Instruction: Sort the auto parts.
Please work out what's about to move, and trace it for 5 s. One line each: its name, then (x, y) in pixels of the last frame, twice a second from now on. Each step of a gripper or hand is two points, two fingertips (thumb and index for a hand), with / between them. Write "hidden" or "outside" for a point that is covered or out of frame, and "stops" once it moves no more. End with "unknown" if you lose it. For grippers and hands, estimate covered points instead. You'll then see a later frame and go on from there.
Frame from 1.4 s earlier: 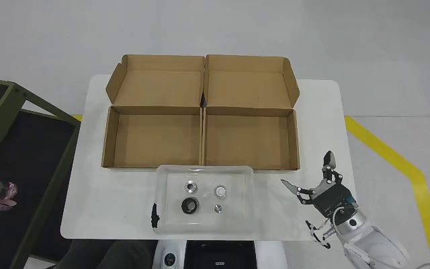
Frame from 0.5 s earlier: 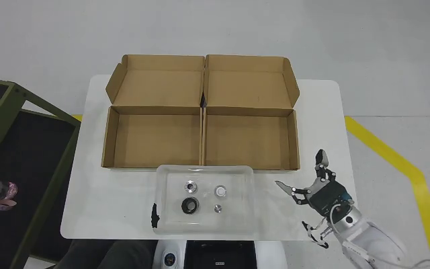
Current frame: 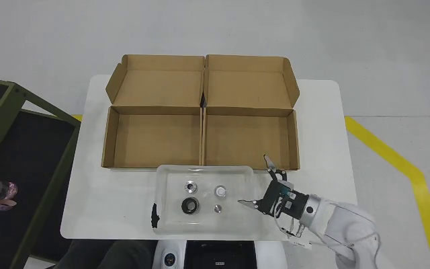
small white bottle: (220, 192) (220, 192) (220, 192) hidden hidden (220, 189) (220, 182) (220, 170) (219, 158) (223, 140) (224, 128)
robot's right gripper: (239, 203)/(262, 157) (214, 220)/(224, 169) (211, 227)/(216, 176) (211, 224)/(216, 178) (212, 205)/(217, 179) (213, 196)/(215, 183) (207, 196)/(209, 181) (204, 181)/(208, 164) (210, 164)/(215, 148) (215, 145)/(220, 131) (218, 129)/(224, 118)

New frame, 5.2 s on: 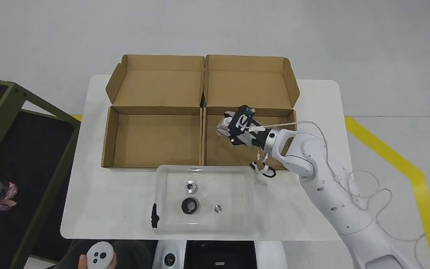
human hand: (83, 256)/(114, 254) (80, 257)/(112, 253) (77, 259)/(109, 252) (75, 260)/(107, 252) outside outside outside outside outside outside outside
robot's right gripper: (217, 128)/(223, 117) (215, 129)/(221, 120) (210, 136)/(222, 114) (211, 146)/(230, 104) (212, 180)/(227, 131) (208, 216)/(215, 165) (211, 224)/(215, 175) (216, 224)/(218, 181) (216, 221)/(217, 188) (214, 213)/(214, 199) (208, 206)/(208, 200)

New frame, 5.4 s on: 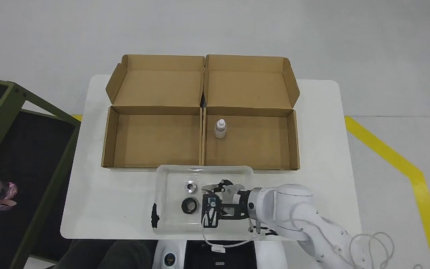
small silver metal fitting: (209, 193) (206, 176) (214, 160) (221, 144) (238, 132) hidden hidden hidden hidden (237, 132) (237, 132)
white handheld controller: hidden hidden hidden hidden (101, 268) (110, 258) (110, 257) (109, 257) (109, 257) hidden hidden
robot's right gripper: (204, 196)/(205, 190) (204, 178)/(206, 172) (206, 165)/(207, 159) (219, 146)/(221, 140) (232, 135)/(235, 130) (235, 134)/(236, 130) (235, 133)/(236, 129) (233, 136)/(235, 129) (231, 139)/(238, 120) (221, 162)/(230, 135) (193, 199)/(196, 170)

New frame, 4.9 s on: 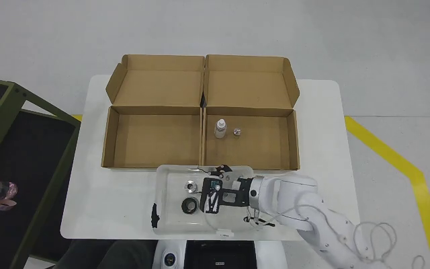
silver metal bushing: (191, 187) (191, 187) (191, 187) hidden hidden hidden hidden (180, 184) (176, 175) (181, 158) (185, 143)
robot's right gripper: (197, 194)/(202, 165) (184, 201)/(186, 175) (185, 198)/(187, 174) (187, 194)/(190, 172) (186, 196)/(188, 174) (186, 196)/(187, 175) (182, 192)/(183, 179) (173, 192)/(174, 178) (170, 181)/(172, 166) (175, 163)/(179, 148) (178, 148)/(183, 134)

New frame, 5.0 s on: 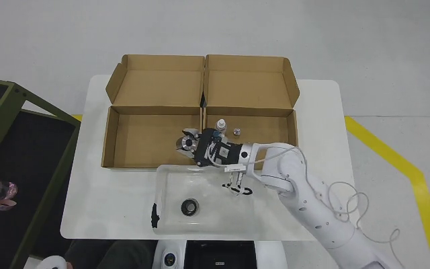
silver metal bushing: (185, 143) (179, 138) hidden hidden hidden hidden hidden (186, 128) stops
white handheld controller: (52, 267) (49, 256) (53, 243) (53, 239) (49, 241) (46, 242) (36, 253) hidden hidden hidden hidden
human hand: (36, 268)/(69, 263) (31, 258)/(67, 247) (37, 243)/(70, 236) (38, 238)/(69, 232) (35, 240)/(65, 232) (31, 241)/(62, 233) (19, 255)/(53, 243) outside outside outside outside
robot's right gripper: (178, 148)/(183, 134) (172, 143)/(176, 130) (173, 134)/(178, 122) (176, 130)/(181, 119) (178, 132)/(182, 121) (176, 132)/(181, 116) (160, 146)/(165, 124) (158, 181)/(161, 153) (164, 211)/(165, 179) (177, 222)/(178, 190) (185, 223)/(185, 188)

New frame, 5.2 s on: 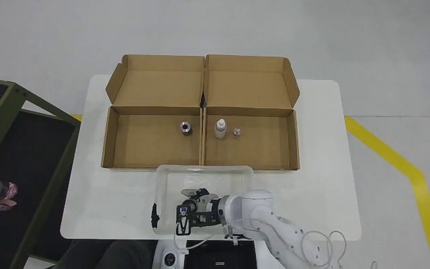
black bearing ring: (190, 207) (190, 207) (183, 203) (177, 194) (176, 180) (177, 167) hidden hidden hidden (184, 149) (186, 150)
white handheld controller: hidden hidden hidden hidden hidden hidden hidden hidden (53, 252) (58, 246) (60, 246)
human hand: outside outside outside outside outside outside outside outside (37, 252)/(69, 243) (44, 246)/(74, 238) (45, 246)/(75, 237)
robot's right gripper: (186, 222)/(186, 189) (184, 221)/(184, 190) (179, 214)/(179, 194) (174, 205)/(175, 184) (171, 190)/(175, 169) (171, 177)/(176, 156) (173, 163)/(180, 143) (174, 153)/(181, 135) (172, 151)/(177, 133) (175, 150)/(179, 133) (176, 151)/(180, 135)

